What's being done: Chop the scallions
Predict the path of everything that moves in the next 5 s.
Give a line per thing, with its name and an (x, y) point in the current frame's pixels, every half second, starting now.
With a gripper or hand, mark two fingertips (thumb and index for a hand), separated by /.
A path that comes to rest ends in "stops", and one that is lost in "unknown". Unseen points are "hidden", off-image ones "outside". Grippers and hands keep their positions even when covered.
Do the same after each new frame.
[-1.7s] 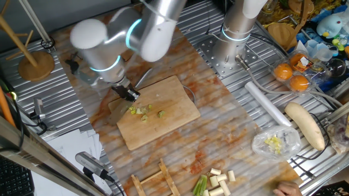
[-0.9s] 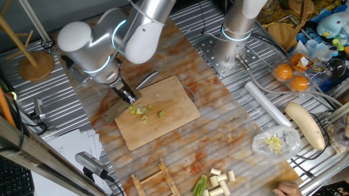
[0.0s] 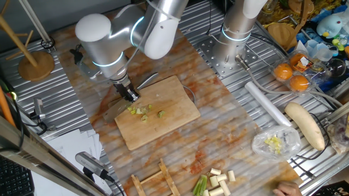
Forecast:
steel kitchen knife: (126, 101) (130, 101) (134, 101) (137, 103) (138, 106) (137, 108) (137, 109) (137, 109) (138, 108) stops
gripper: (133, 102)/(132, 102) (134, 100)/(134, 99) (139, 100)/(139, 99) (142, 103)/(142, 103) (142, 106)/(142, 106) (144, 100)/(144, 100) (143, 104)/(142, 104) (141, 109)/(141, 109) (143, 101)/(143, 101) (144, 101)/(144, 101) (143, 105)/(143, 105)

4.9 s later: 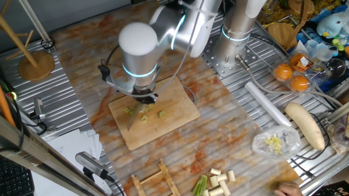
hand on the right: (274, 192)/(279, 186) (274, 192)/(279, 186) (274, 192)/(279, 186) (274, 192)/(279, 186) (274, 192)/(279, 186) (274, 192)/(279, 186) (274, 192)/(279, 186) (274, 192)/(279, 186) (274, 180)/(279, 172) outside (260, 179)/(261, 170)
gripper: (144, 103)/(144, 103) (141, 109)/(141, 109) (140, 108)/(140, 108) (144, 101)/(144, 101) (143, 104)/(143, 104) (142, 107)/(142, 107) (143, 106)/(142, 106) (144, 103)/(144, 102) (143, 107)/(143, 107) (143, 107)/(143, 107) (150, 99)/(149, 98)

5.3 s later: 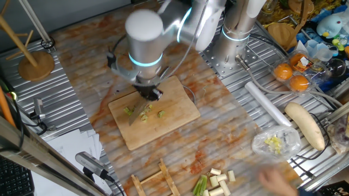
steel kitchen knife: (144, 101) (140, 105) (135, 109) (139, 106) (151, 97) (145, 101) (140, 103) stops
pale scallion piece: (144, 111) (142, 112) (140, 113) (141, 113) (150, 106) (147, 107) (144, 109) stops
hand on the right: (260, 179)/(261, 170) (270, 181)/(273, 174) (281, 183)/(286, 178) stops
gripper: (149, 101)/(148, 101) (146, 105)/(146, 105) (140, 110)/(140, 110) (143, 107)/(143, 107) (154, 97)/(154, 97) (152, 98)/(152, 98) (144, 105)/(143, 105) (148, 101)/(147, 101) stops

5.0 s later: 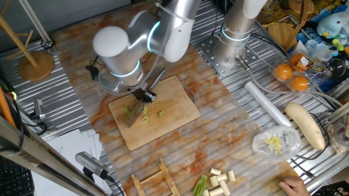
steel kitchen knife: (141, 103) (140, 102) (141, 104) (145, 106) (147, 105) (147, 105) (147, 104) (147, 104) (145, 105) (143, 113) (141, 112)
gripper: (148, 102)/(147, 102) (146, 101)/(146, 101) (146, 103)/(146, 103) (151, 103)/(151, 103) (152, 104)/(152, 104) (152, 105)/(152, 104) (153, 103)/(153, 103) (154, 99)/(154, 99) (150, 105)/(150, 105) (147, 112)/(147, 112) (147, 110)/(147, 110)

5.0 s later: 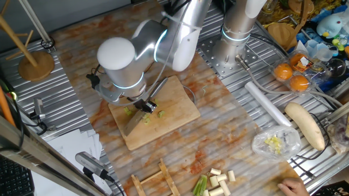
steel kitchen knife: (141, 112) (148, 101) (146, 105) (147, 107) (146, 110) stops
gripper: (146, 111)/(146, 111) (152, 102)/(152, 102) (151, 105)/(150, 105) (149, 107)/(149, 107) (146, 110)/(146, 110) (146, 111)/(146, 111) (146, 111)/(145, 111) (146, 111)/(145, 111) (146, 111)/(145, 111) stops

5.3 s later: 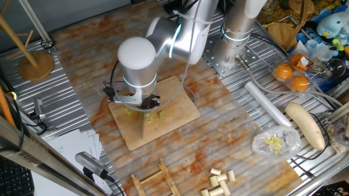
steel kitchen knife: (146, 111) (143, 108) (144, 107) (146, 106) (147, 106) (149, 105) (152, 105) (154, 107) (152, 110) (151, 108) (152, 105)

